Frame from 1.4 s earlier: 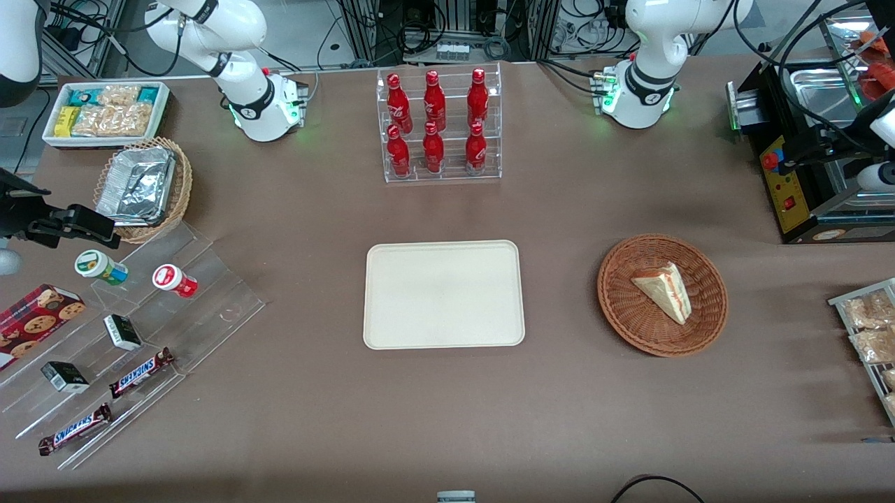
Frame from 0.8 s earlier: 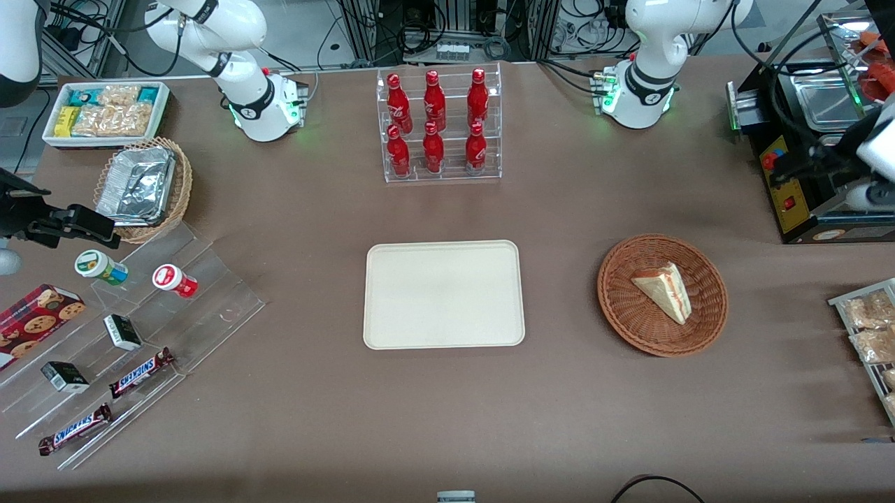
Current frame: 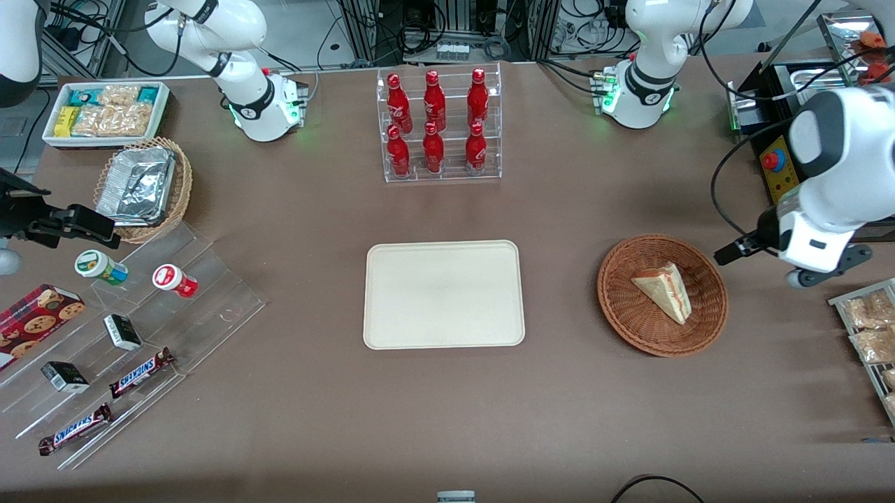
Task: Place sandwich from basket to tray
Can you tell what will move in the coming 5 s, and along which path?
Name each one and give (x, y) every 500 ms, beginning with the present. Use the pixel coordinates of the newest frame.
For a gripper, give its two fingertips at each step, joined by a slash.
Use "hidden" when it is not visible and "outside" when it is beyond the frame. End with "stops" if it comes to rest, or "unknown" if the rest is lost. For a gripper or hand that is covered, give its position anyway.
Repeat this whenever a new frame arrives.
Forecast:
triangular sandwich: (664, 291) (664, 291) (664, 291) (664, 291) (664, 291) (664, 288) (629, 268) (543, 274) (467, 284) (443, 286) (441, 286)
gripper: (718, 260)/(756, 242) (679, 275)/(708, 250) (664, 280)/(691, 257) (653, 289)/(678, 266) (660, 289)/(678, 272) (670, 286)/(677, 280) (635, 255)/(640, 252) (534, 249)/(541, 247) (457, 264)/(463, 264) (439, 273)/(445, 273) (435, 274)/(448, 274)

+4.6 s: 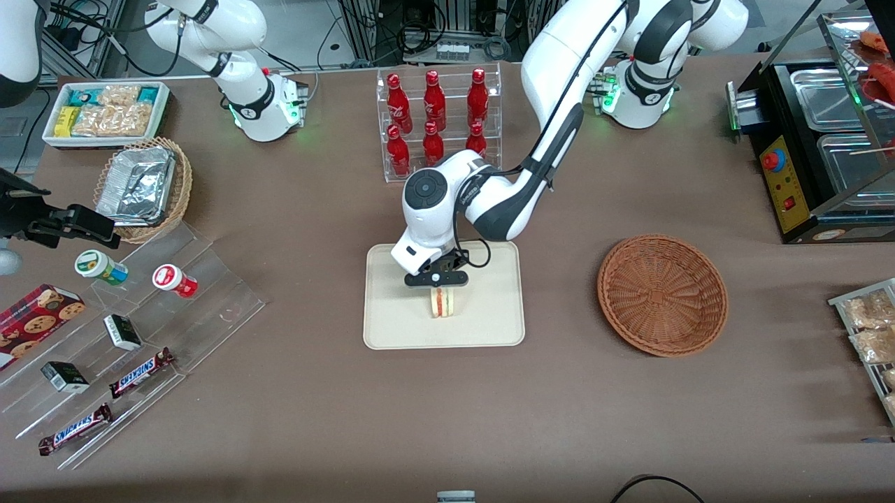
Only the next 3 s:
gripper: (439, 274)/(444, 274) (432, 274)/(450, 274) (425, 267)/(466, 265) (520, 247)/(569, 233) (641, 210)/(696, 198) (730, 199)/(788, 192) (761, 181)/(819, 174)

